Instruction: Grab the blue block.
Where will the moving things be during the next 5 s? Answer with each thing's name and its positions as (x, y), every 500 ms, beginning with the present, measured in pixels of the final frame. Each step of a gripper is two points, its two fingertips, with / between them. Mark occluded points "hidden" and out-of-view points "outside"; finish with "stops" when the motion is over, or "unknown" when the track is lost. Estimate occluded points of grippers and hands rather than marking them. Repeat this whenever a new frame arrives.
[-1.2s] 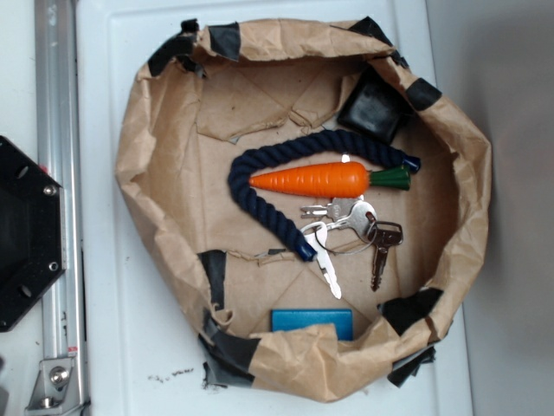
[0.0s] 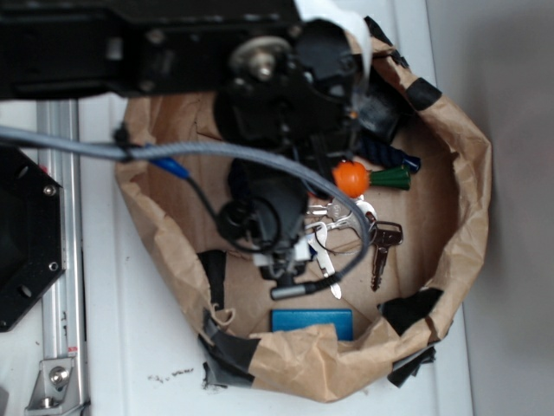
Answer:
blue block: (312, 328) (312, 328) (312, 328) (312, 328) hidden hidden hidden (313, 255) (313, 255) hidden hidden
bunch of keys: (351, 237) (351, 237) (351, 237) hidden (351, 241) (353, 237) (358, 229) (363, 223) hidden (360, 224) (360, 224)
black robot gripper: (284, 279)/(281, 143) (290, 325)/(299, 191) (297, 371)/(316, 238) (306, 384)/(326, 252) (317, 399)/(331, 267) (325, 392)/(333, 266) (319, 361)/(329, 231) (312, 335)/(324, 199) (312, 345)/(325, 208) (310, 321)/(324, 230) (310, 290)/(320, 236)

